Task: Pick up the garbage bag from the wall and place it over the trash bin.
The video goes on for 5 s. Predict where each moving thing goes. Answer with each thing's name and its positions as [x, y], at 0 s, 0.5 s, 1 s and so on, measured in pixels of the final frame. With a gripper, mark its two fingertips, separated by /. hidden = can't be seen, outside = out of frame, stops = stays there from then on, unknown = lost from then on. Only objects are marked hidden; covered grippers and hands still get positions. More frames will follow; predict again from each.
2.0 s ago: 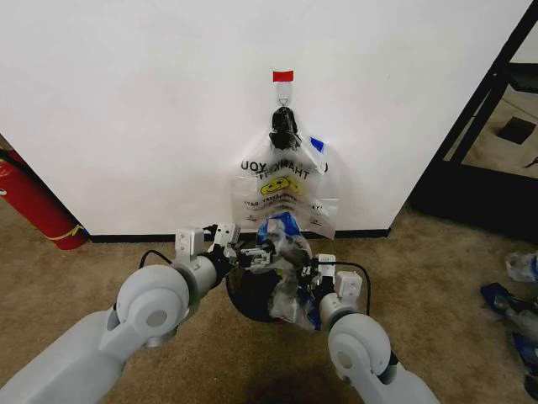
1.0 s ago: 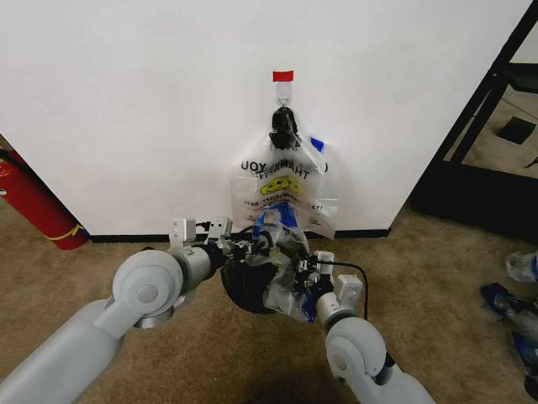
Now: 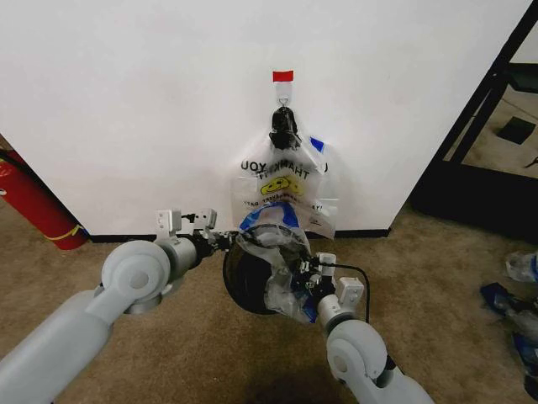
clear plastic garbage bag: [282, 259] [272, 259] [267, 266] [267, 265] [268, 268] [269, 270] [269, 272] [267, 276] [264, 280] stops
black round trash bin: [267, 270] [270, 267] [269, 271] [271, 271] [270, 275] [269, 277] [268, 279] [264, 284] [259, 291] [256, 298] [261, 295]
robot's left gripper: [234, 231]/[234, 231] [215, 231]/[216, 231] [202, 237]/[202, 237] [210, 214]/[227, 218] [235, 209]/[265, 229] [244, 219]/[265, 241] [251, 222]/[262, 234] [262, 225]/[262, 225] [279, 210]/[279, 210] [263, 214]/[263, 214] [249, 221]/[249, 221]
robot's right gripper: [302, 253]/[302, 253] [305, 250]/[304, 250] [304, 250]/[303, 250] [306, 252]/[306, 252] [303, 255]/[303, 255] [303, 254]/[303, 254] [304, 257]/[303, 257] [302, 260]/[302, 260] [295, 264]/[295, 264] [289, 265]/[289, 266] [294, 262]/[294, 262]

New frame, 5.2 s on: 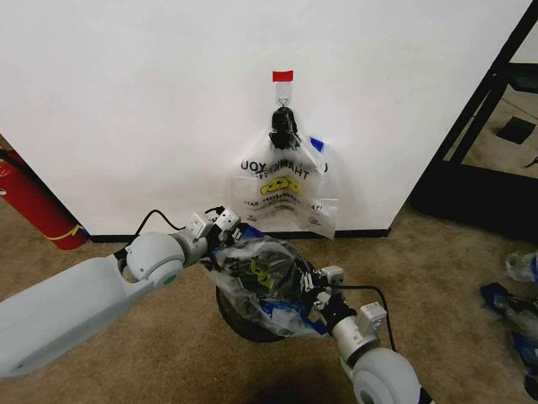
clear plastic garbage bag: [265, 283] [264, 279] [273, 267] [282, 256] [283, 256] [280, 259] [280, 260] [282, 255] [285, 253] stops
black round trash bin: [264, 291] [265, 285] [271, 271] [280, 259] [282, 259] [280, 263] [280, 263] [282, 259] [286, 257] [289, 258] [292, 259]
robot's left gripper: [244, 224]/[244, 224] [245, 209]/[252, 215] [228, 194]/[255, 203] [249, 242]/[284, 253] [272, 252]/[300, 282] [286, 266]/[304, 290] [292, 274]/[297, 280] [285, 277]/[286, 277] [275, 290]/[275, 290] [265, 299]/[265, 299] [254, 287]/[255, 287]
robot's right gripper: [299, 257]/[299, 257] [301, 255]/[300, 255] [306, 253]/[306, 253] [319, 242]/[318, 242] [316, 244]/[315, 244] [318, 245]/[317, 245] [316, 246]/[315, 246] [318, 245]/[318, 245] [325, 245]/[324, 245] [327, 247]/[327, 247] [329, 250]/[329, 250]

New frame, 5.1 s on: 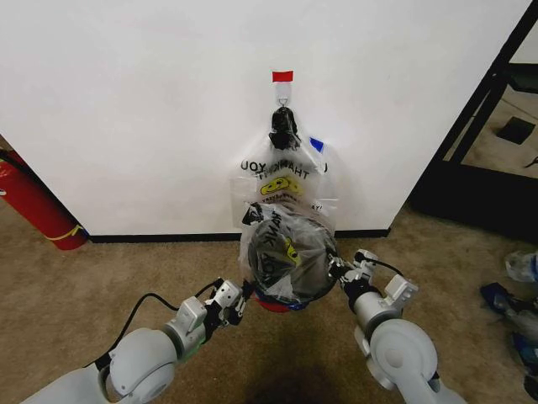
clear plastic garbage bag: [288, 256] [291, 258] [293, 259] [294, 261] [293, 262] [293, 262] [291, 263] [290, 263] [291, 263] [296, 261] [299, 260]
robot's left gripper: [252, 285]/[252, 285] [239, 273]/[252, 284] [225, 238]/[257, 248] [239, 241]/[252, 239] [247, 235]/[247, 235] [244, 233]/[245, 233] [236, 243]/[236, 243] [231, 244]/[240, 243] [202, 223]/[226, 219] [248, 231]/[271, 237] [286, 243]/[291, 245]
robot's right gripper: [329, 250]/[328, 250] [343, 246]/[342, 246] [341, 248]/[340, 248] [336, 252]/[336, 252] [337, 254]/[336, 254] [335, 254]/[335, 254] [333, 253]/[333, 253] [332, 254]/[332, 253] [334, 254]/[333, 254] [338, 249]/[337, 249] [339, 248]/[339, 248]

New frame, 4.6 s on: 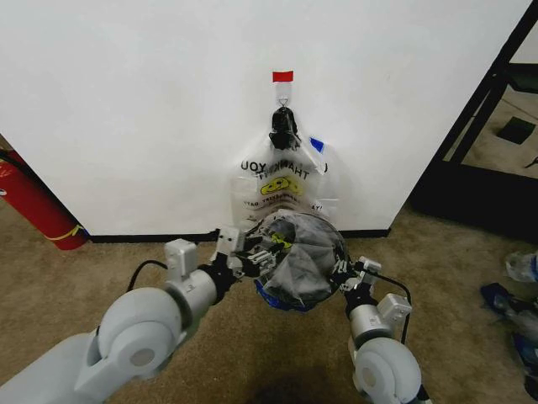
clear plastic garbage bag: [298, 260] [299, 260] [300, 258] [292, 260] [286, 260] [283, 260] [281, 261] [278, 261] stops
black round trash bin: [302, 260] [303, 260] [303, 259] [296, 261] [290, 262] [286, 263] [283, 264] [281, 265] stops
robot's left gripper: [257, 237]/[278, 243] [287, 244]/[291, 245] [287, 250]/[287, 250] [284, 258]/[284, 258] [284, 260]/[285, 260] [290, 264]/[290, 264] [280, 250]/[280, 250] [289, 256]/[289, 256] [292, 250]/[292, 250] [284, 259]/[284, 259] [293, 258]/[293, 258]
robot's right gripper: [338, 249]/[338, 249] [339, 248]/[339, 248] [342, 246]/[342, 246] [334, 246]/[333, 246] [328, 245]/[328, 245] [326, 246]/[326, 246] [324, 244]/[323, 244] [321, 246]/[321, 246] [322, 247]/[322, 247] [320, 243]/[320, 243] [318, 244]/[317, 244]

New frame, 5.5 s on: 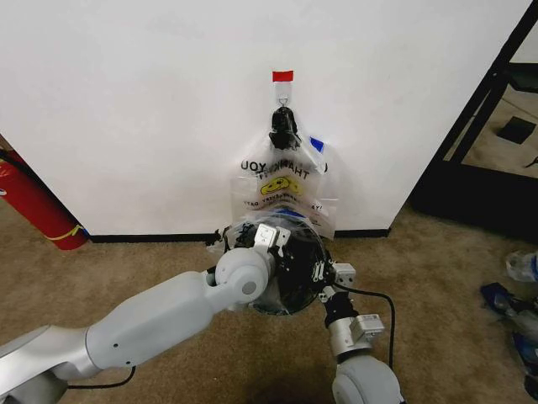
robot's left gripper: [290, 251]/[290, 251] [288, 251]/[288, 251] [293, 257]/[293, 257] [277, 251]/[277, 251] [284, 254]/[284, 254] [280, 268]/[280, 269] [304, 276]/[304, 276] [300, 263]/[300, 263] [293, 269]/[293, 269] [294, 272]/[299, 274] [284, 264]/[305, 273]

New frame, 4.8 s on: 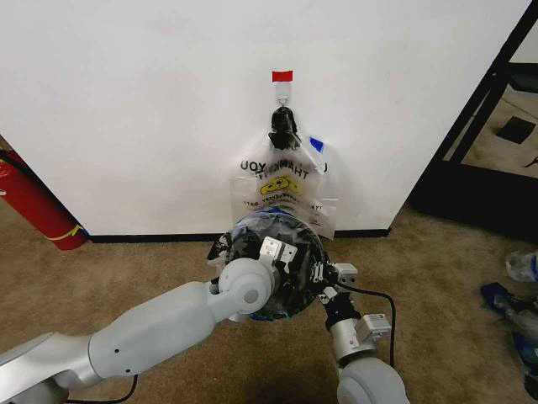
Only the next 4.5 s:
robot's left gripper: [290, 268]/[304, 274] [279, 263]/[308, 274] [281, 264]/[312, 276] [285, 257]/[302, 263] [289, 249]/[290, 249] [294, 251]/[294, 251] [304, 250]/[304, 250] [289, 252]/[289, 252] [285, 237]/[297, 240] [249, 200]/[278, 200]

